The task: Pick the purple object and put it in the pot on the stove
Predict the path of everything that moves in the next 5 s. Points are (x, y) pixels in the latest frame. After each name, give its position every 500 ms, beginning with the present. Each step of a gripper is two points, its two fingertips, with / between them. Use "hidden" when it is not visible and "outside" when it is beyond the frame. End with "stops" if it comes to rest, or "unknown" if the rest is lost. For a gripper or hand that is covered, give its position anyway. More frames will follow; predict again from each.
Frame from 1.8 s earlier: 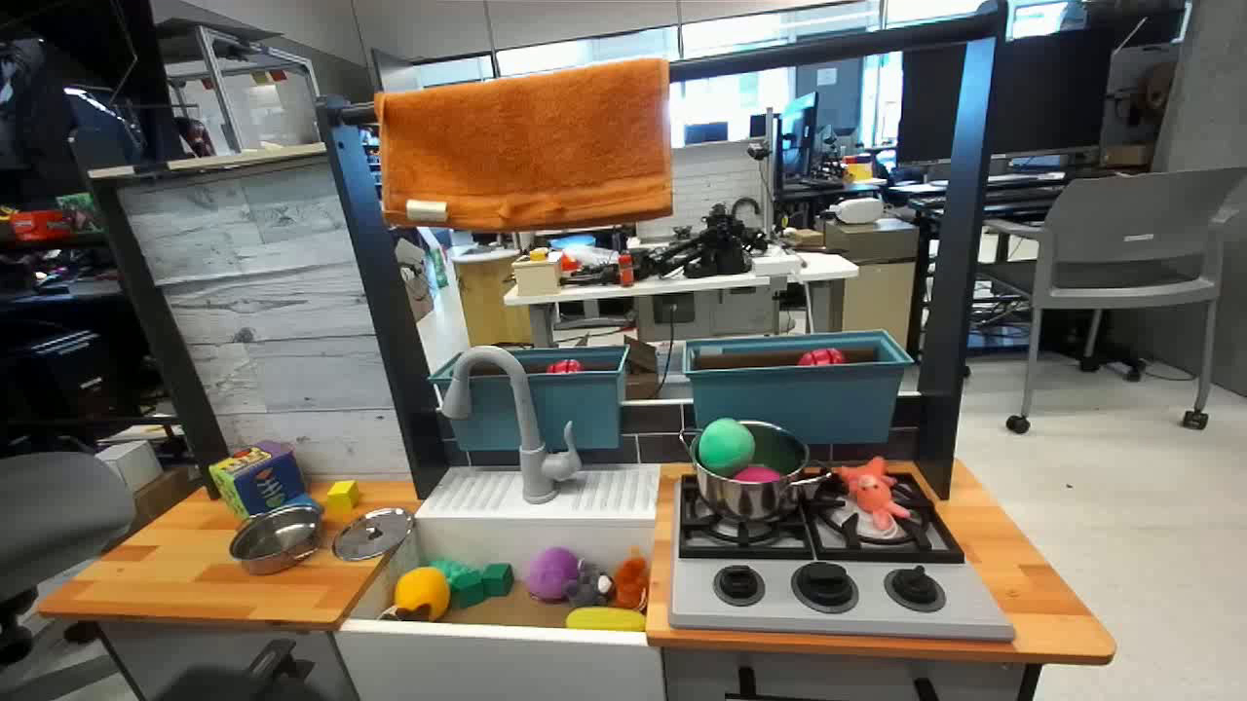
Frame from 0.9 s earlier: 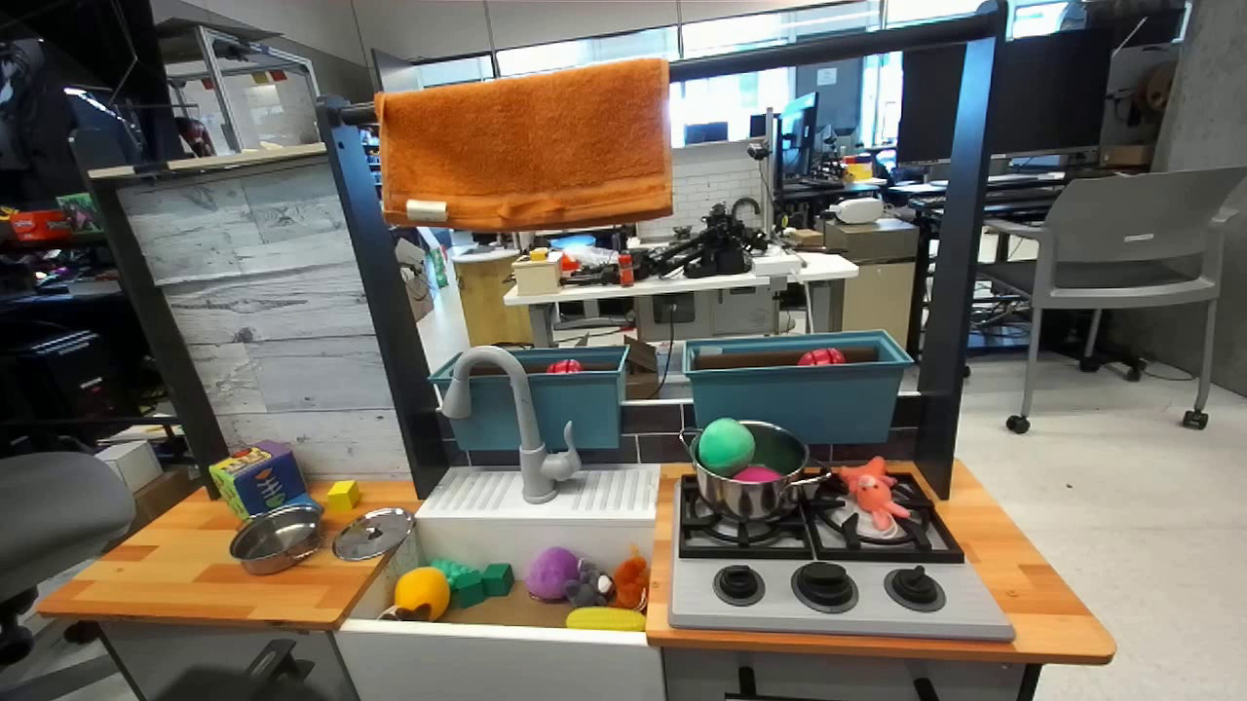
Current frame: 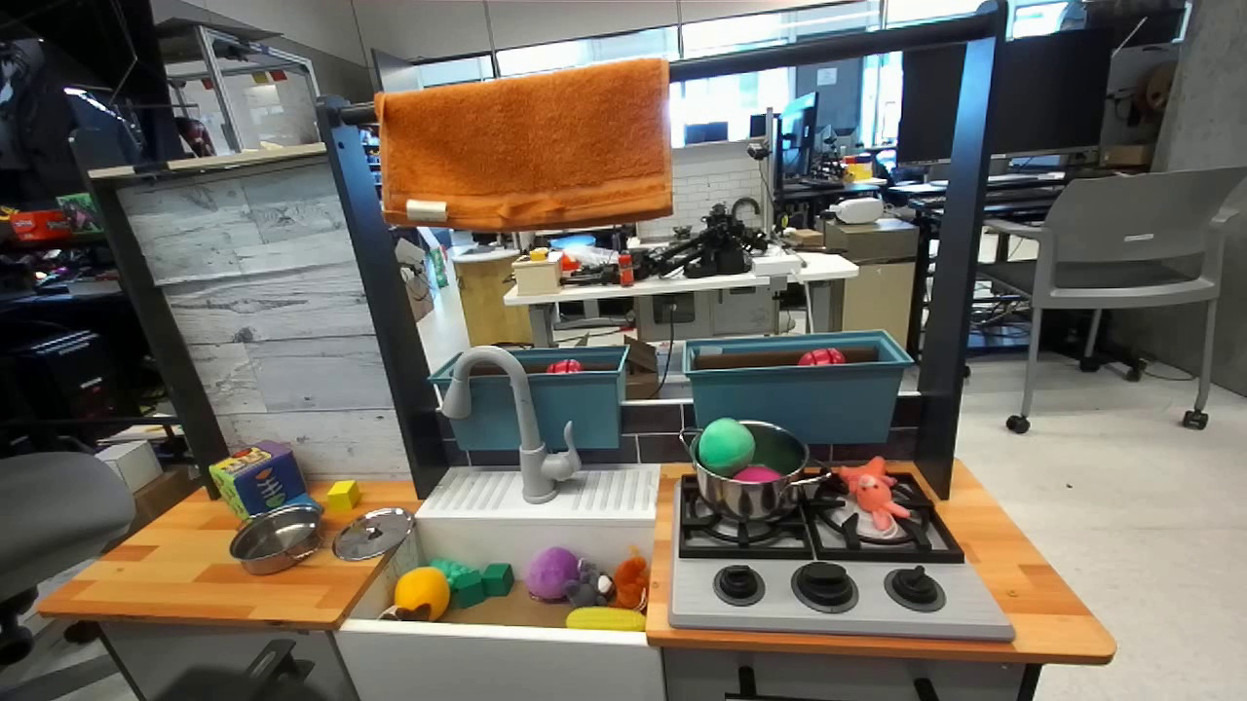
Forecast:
gripper: outside outside outside (233, 219)/(137, 212) (441, 239)/(353, 244) (529, 262)/(451, 270) (568, 330)/(491, 340) (568, 409)/(494, 414) (592, 496)/(519, 497) (624, 551)/(552, 552) (608, 588)/(539, 593)

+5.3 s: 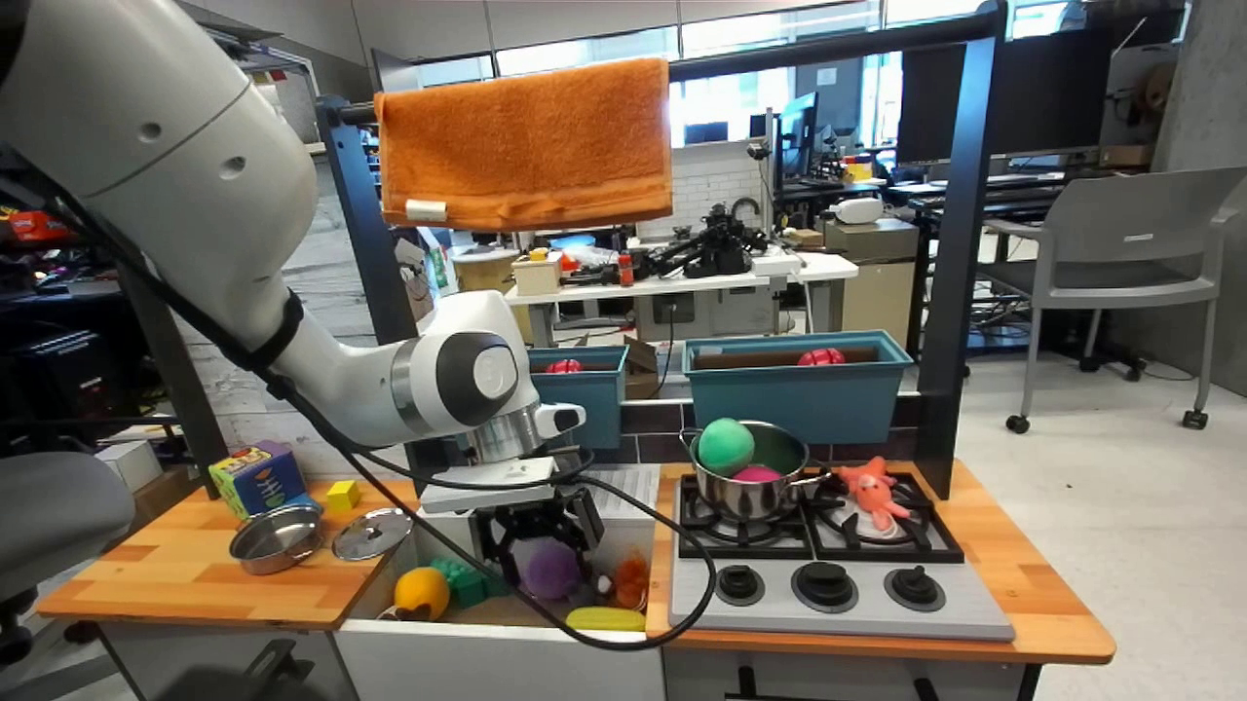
purple plush ball: (551, 571) (551, 574) (549, 573) (548, 573) (546, 573) (542, 565) (538, 546) (536, 523) (574, 454) (623, 401) (677, 347)
gripper: (588, 580)/(520, 589) (603, 541)/(537, 556) (598, 565)/(530, 575) (582, 566)/(513, 571) (572, 573)/(523, 576) (555, 577)/(541, 578) (553, 565)/(542, 566) (544, 525)/(532, 525) (582, 455)/(569, 454) (631, 398)/(618, 396) (680, 347)/(668, 344)

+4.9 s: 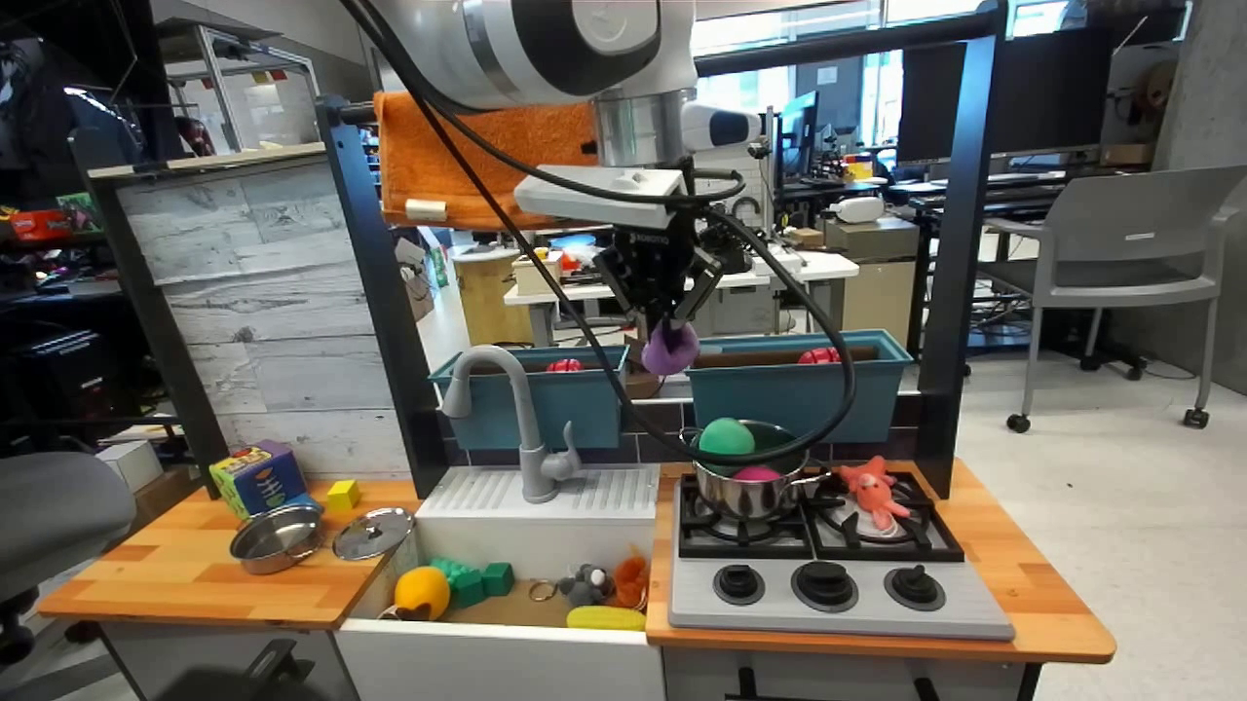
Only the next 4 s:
purple plush ball: (670, 347) (718, 352) (738, 381) (750, 407) (759, 427) (766, 443) stops
gripper: (673, 349)/(661, 346) (721, 353)/(710, 349) (743, 381)/(734, 376) (743, 406)/(736, 400) (768, 430)/(762, 423) (776, 438)/(769, 431) (764, 459)/(757, 451) (769, 458)/(743, 428) (774, 452)/(738, 412)

